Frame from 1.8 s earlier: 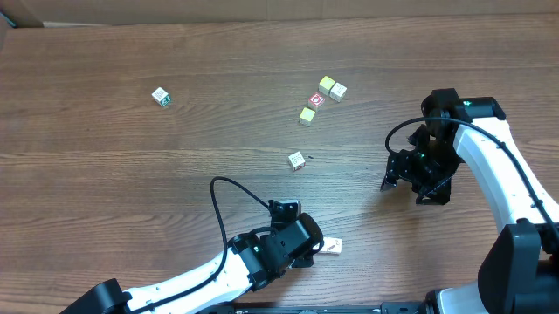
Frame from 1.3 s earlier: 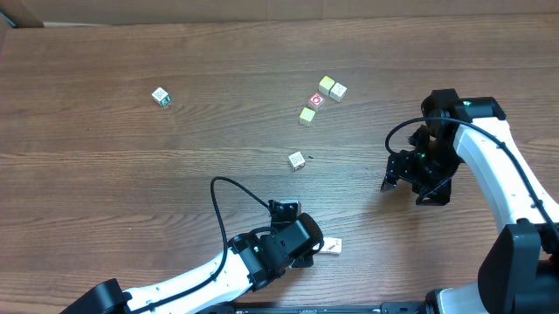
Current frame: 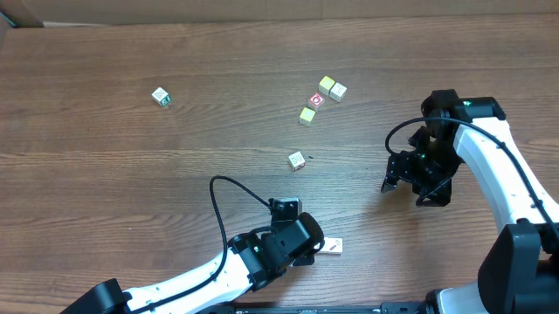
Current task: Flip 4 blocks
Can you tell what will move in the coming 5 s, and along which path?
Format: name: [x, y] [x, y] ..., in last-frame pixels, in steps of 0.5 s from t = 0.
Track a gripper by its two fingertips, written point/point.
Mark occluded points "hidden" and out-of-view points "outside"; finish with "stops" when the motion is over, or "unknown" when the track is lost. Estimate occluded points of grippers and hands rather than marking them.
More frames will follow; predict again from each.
robot's left gripper: [302, 241]/[302, 241] [282, 241]/[283, 241] [304, 276]/[305, 276] [311, 277]/[311, 277] [309, 271]/[309, 271] [310, 266]/[310, 266] [310, 261]/[310, 261] [300, 269]/[300, 269] [287, 233]/[287, 233] [296, 219]/[296, 219] [306, 220]/[306, 220]

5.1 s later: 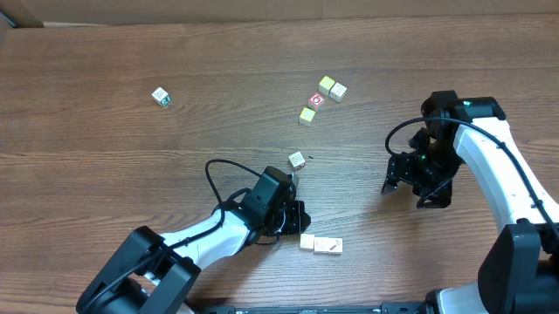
robot's left gripper: [307, 221]/[307, 221] [308, 226]/[309, 226] [309, 228]/[309, 228] [309, 229]/[309, 229] [309, 229]/[309, 229] [311, 228]/[312, 228] [315, 226]/[315, 226] [317, 228]/[317, 228] [318, 231]/[318, 231] [314, 221]/[314, 221] [289, 152]/[312, 150]

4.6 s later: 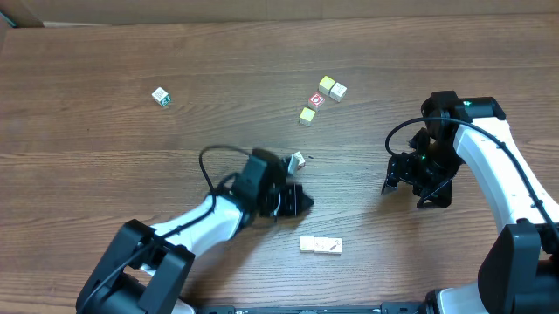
robot's left gripper: [311, 207]/[311, 207] [286, 145]/[311, 145] [285, 160]/[304, 162] [287, 166]/[303, 164] [282, 164]/[297, 163] [289, 158]/[290, 158] [274, 176]/[276, 176] [273, 244]/[275, 244] [286, 259]/[288, 259] [289, 253]/[291, 252] [288, 252]/[295, 251]

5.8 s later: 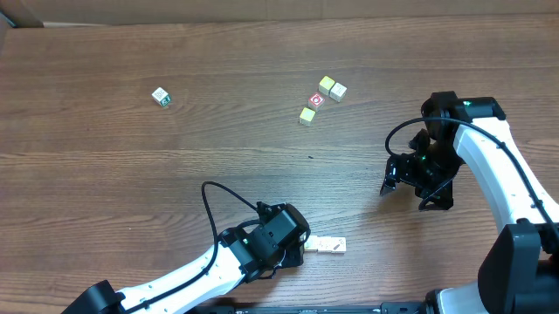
robot's left gripper: [285, 252]/[299, 250] [290, 247]/[299, 246] [286, 253]/[286, 253] [278, 251]/[278, 251] [282, 247]/[283, 247] [287, 243]/[288, 243] [282, 267]/[283, 267] [297, 263]/[297, 263] [302, 261]/[302, 261] [305, 259]/[305, 259] [297, 273]/[297, 273]

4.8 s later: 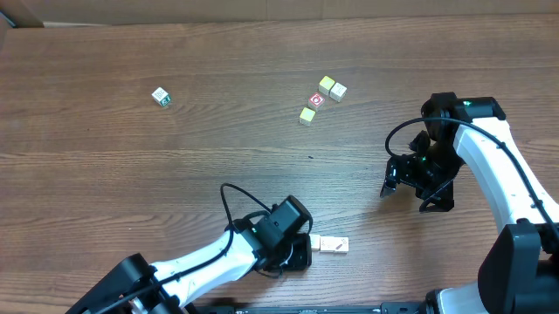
robot's left gripper: [307, 264]/[307, 264] [275, 257]/[282, 258] [268, 249]/[278, 251] [272, 248]/[273, 248] [273, 256]/[275, 257] [272, 256]/[273, 256] [256, 242]/[256, 242] [257, 246]/[257, 246] [259, 242]/[259, 242] [261, 239]/[261, 239] [274, 237]/[274, 237]
robot's right gripper: [383, 197]/[419, 210] [385, 199]/[414, 209] [378, 201]/[406, 209] [395, 236]/[408, 242] [385, 247]/[385, 247] [363, 259]/[363, 259] [368, 252]/[368, 252] [361, 254]/[361, 254] [349, 249]/[349, 249] stops

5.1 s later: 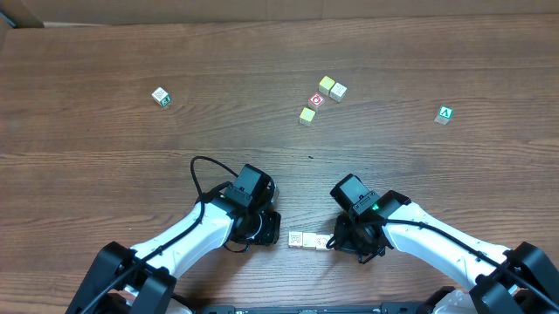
white block with hammer picture: [336, 243] [336, 243] [335, 246] [333, 251] [330, 255] [327, 254] [325, 254] [324, 253] stops
white block with faint red drawing: [323, 242] [323, 242] [322, 244] [319, 246] [315, 249] [313, 249] [312, 248] [311, 246] stops
white block with yellow side: [309, 241] [309, 241] [309, 241] [306, 242] [304, 243] [302, 241] [300, 240] [299, 239] stops
white block with ornate drawing: [295, 239] [296, 239] [295, 238] [294, 237] [292, 235] [291, 234] [290, 232] [289, 231] stops
robot's left gripper: [275, 237]/[275, 237] [285, 236]/[285, 236] [286, 234]/[286, 234] [284, 231]/[284, 231] [284, 230]/[284, 230] [283, 229]/[283, 229] [280, 225]/[281, 225] [280, 223]/[280, 223] [279, 221]/[280, 221] [277, 219]/[278, 219] [276, 216]/[276, 216]
robot's right gripper: [347, 246]/[347, 246] [346, 246]/[346, 246] [345, 247]/[345, 247] [340, 257]/[340, 257] [337, 261]/[338, 261] [335, 262]/[335, 262] [331, 261]/[331, 261] [330, 260]/[330, 260] [328, 258]/[328, 258] [331, 259]/[331, 259] [330, 254]/[330, 254]

